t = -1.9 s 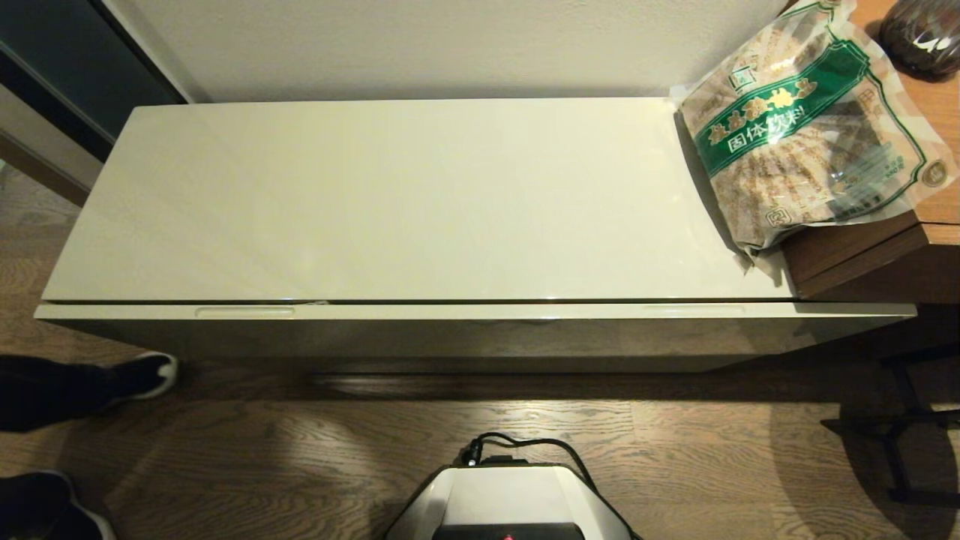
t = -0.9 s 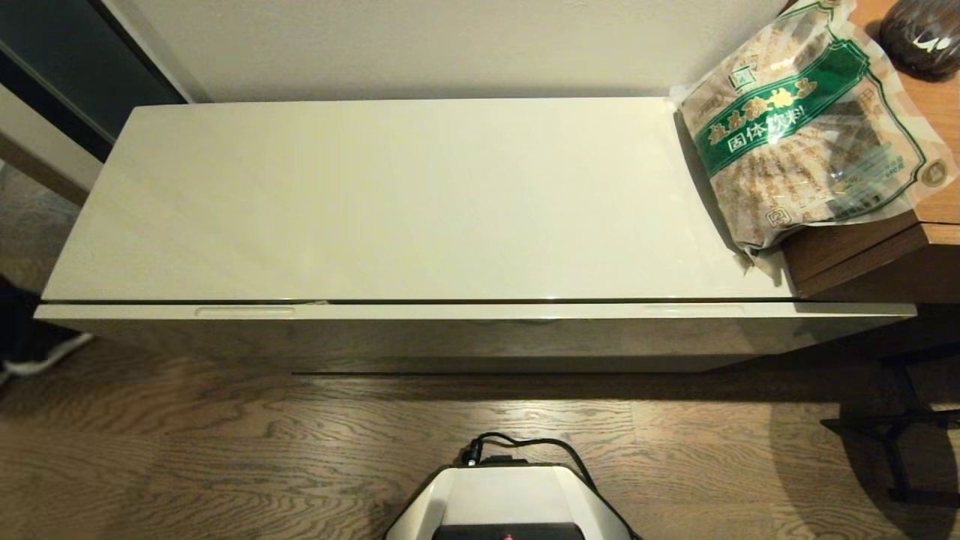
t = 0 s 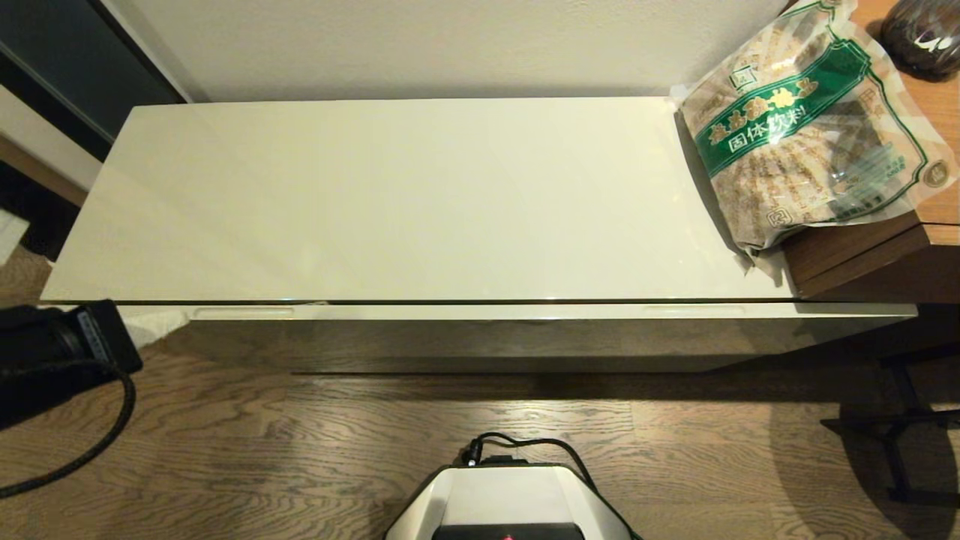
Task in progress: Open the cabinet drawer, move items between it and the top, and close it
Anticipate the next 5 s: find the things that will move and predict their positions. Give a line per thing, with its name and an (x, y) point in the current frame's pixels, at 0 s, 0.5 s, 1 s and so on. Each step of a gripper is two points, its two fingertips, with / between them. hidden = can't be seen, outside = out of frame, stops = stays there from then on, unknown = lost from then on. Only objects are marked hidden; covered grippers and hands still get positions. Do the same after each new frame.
left gripper: (192, 310)/(189, 320) (206, 304)/(206, 313) (221, 295)/(221, 304) (234, 300)/(234, 308) (240, 303)/(240, 310) (246, 305)/(246, 313) (250, 307)/(250, 314) (250, 314)/(250, 321) (247, 361)/(247, 370) (243, 340)/(243, 349) (254, 301)/(255, 309)

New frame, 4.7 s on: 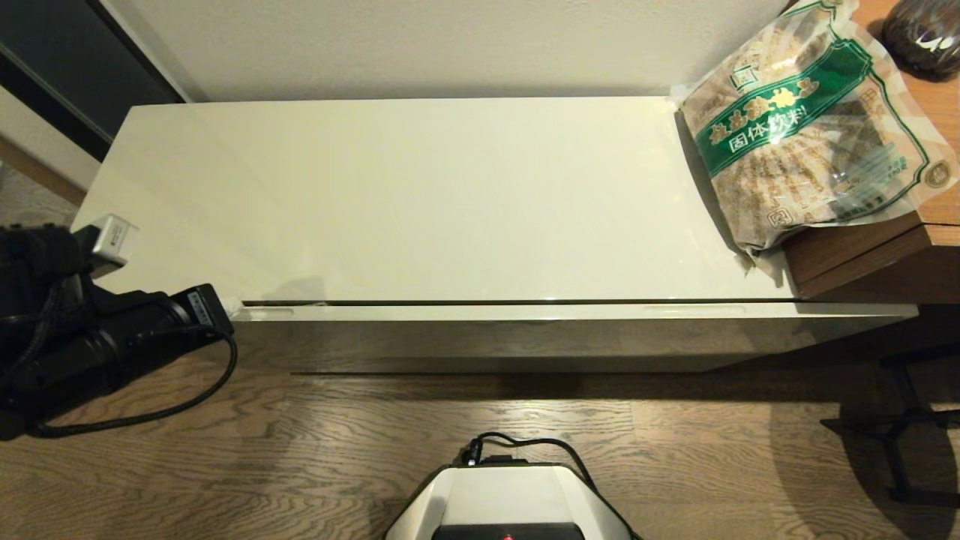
glossy white cabinet drawer: (477, 332) (477, 332) (477, 334) (477, 347) (477, 401) (477, 428) stops
left gripper: (242, 301)/(242, 310) (261, 301)/(263, 310) (262, 306)/(264, 315) (262, 327)/(263, 336) (242, 433)/(242, 443) outside outside outside outside outside outside

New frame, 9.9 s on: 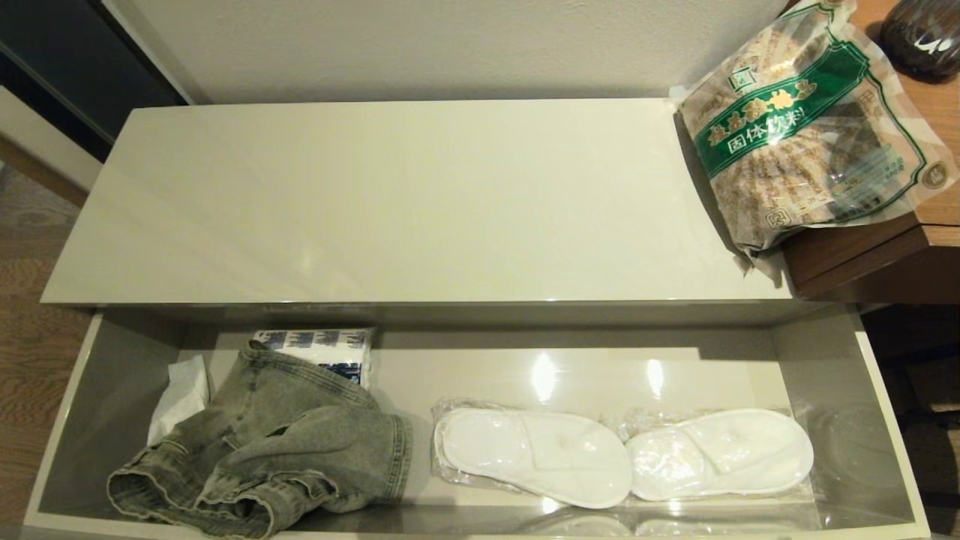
right gripper: outside outside (946, 105)/(948, 162) (941, 113)/(939, 168) (936, 121)/(930, 174) (881, 129)/(877, 180) (845, 137)/(845, 183) (825, 140)/(828, 186) (823, 154)/(827, 182) (832, 165)/(832, 174) (869, 165)/(869, 175)

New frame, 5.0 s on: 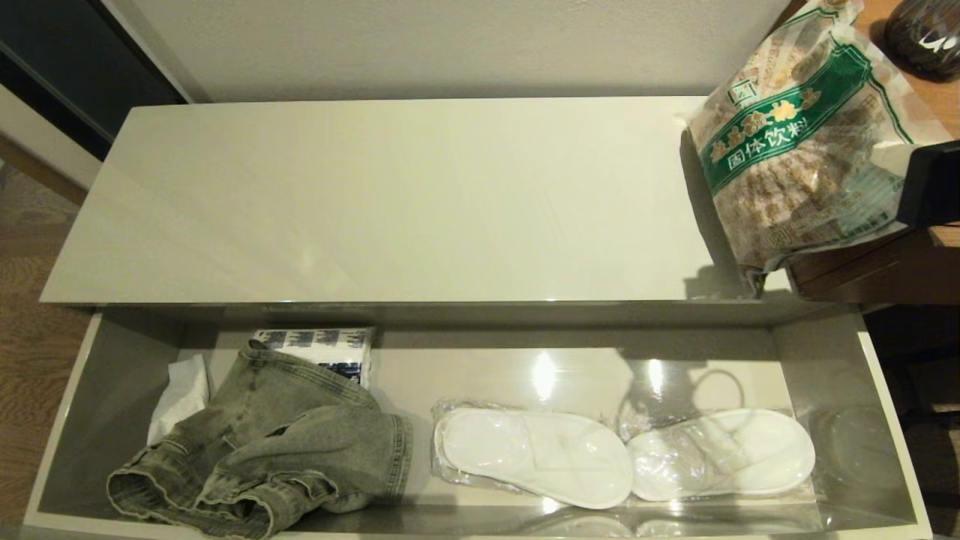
green-labelled drink powder bag: (811, 147) (858, 221) (906, 320) (891, 392) (870, 452) (805, 437) (730, 454) stops
right gripper: (869, 165)/(869, 175) (951, 233)/(951, 243) outside outside outside (907, 431)/(897, 448) (869, 389)/(829, 434) (934, 424)/(878, 490) outside outside outside

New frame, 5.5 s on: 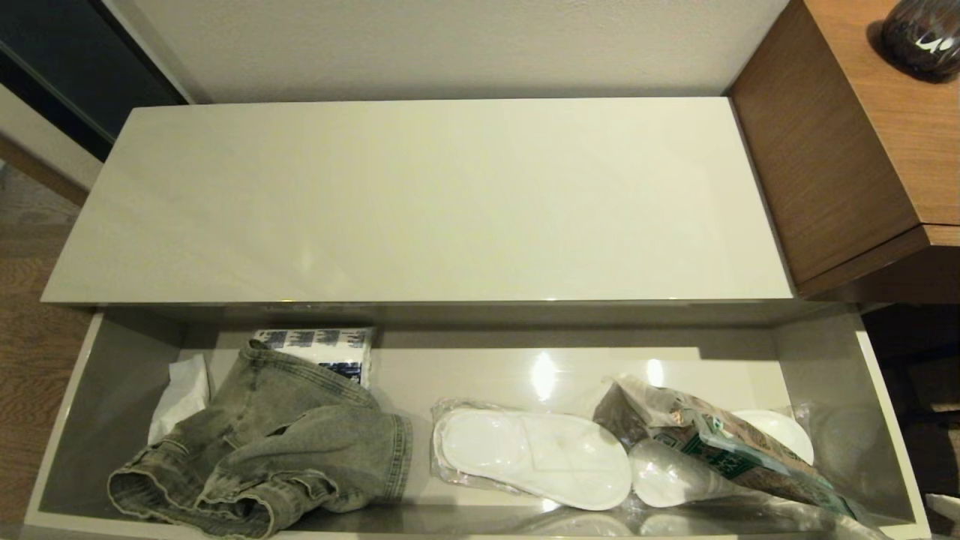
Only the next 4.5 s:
right gripper: outside outside (766, 445)/(751, 494) (740, 395)/(734, 467) (793, 362)/(786, 425) (911, 382)/(910, 408) outside outside outside outside

